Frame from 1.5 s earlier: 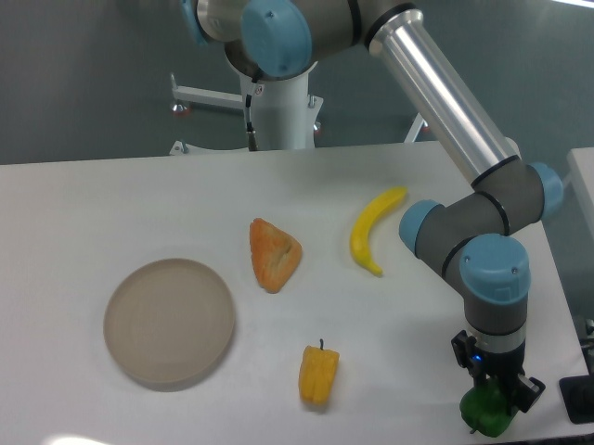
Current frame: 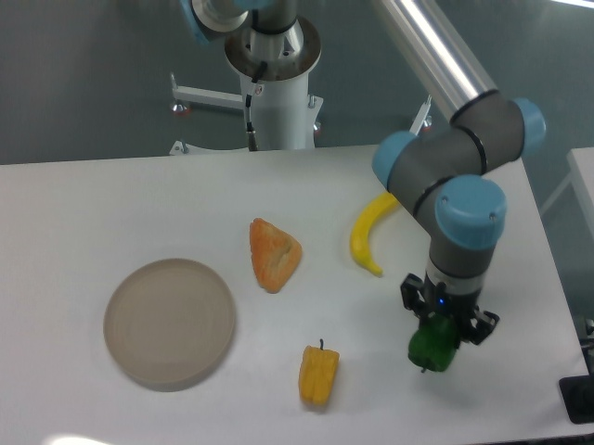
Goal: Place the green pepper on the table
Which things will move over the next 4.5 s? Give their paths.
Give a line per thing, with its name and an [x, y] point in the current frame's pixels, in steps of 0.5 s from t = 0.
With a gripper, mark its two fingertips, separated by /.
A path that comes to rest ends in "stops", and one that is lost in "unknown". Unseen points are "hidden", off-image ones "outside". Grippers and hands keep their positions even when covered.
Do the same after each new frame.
green bell pepper: [434, 344] [390, 330] [363, 311] [341, 312] stops
gripper: [450, 337]/[434, 328] [401, 326]/[384, 321] [374, 304]/[360, 297] [352, 310]/[339, 302] [350, 310]/[337, 302] [351, 310]/[337, 302] [363, 317]/[325, 294] [372, 317]/[328, 291] [420, 309]/[370, 285] [479, 302]/[429, 274]

